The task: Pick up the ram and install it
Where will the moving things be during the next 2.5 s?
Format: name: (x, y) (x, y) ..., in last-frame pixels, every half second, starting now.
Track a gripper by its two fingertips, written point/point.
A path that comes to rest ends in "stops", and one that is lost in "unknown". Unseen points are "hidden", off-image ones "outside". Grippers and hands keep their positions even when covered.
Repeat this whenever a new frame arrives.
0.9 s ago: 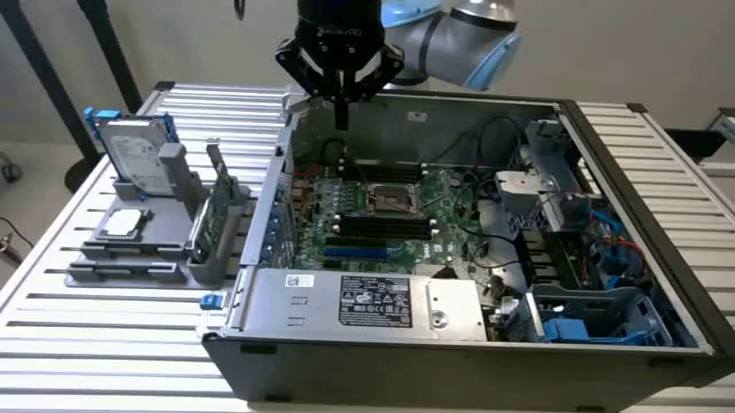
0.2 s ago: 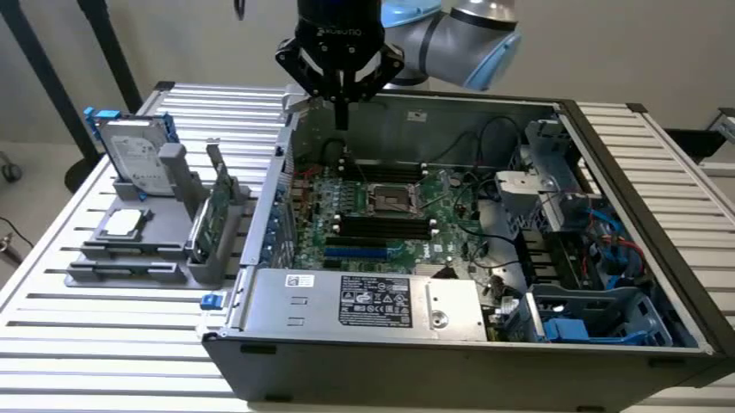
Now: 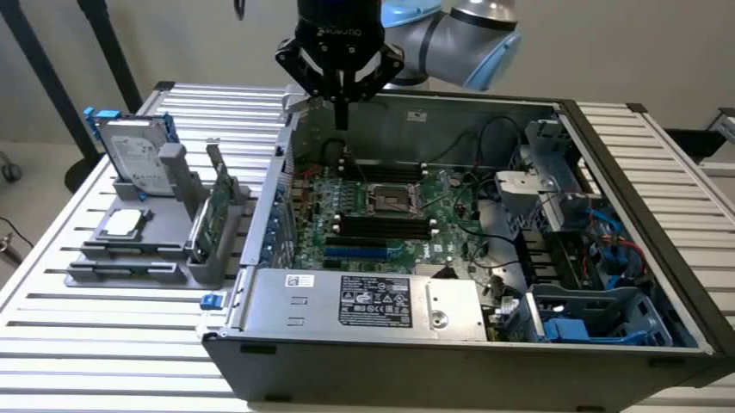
gripper: (340, 126)/(339, 125) (331, 129)/(330, 129) (311, 134)/(310, 134) (290, 137)/(290, 137) (269, 139)/(269, 139) (249, 141)/(248, 141)

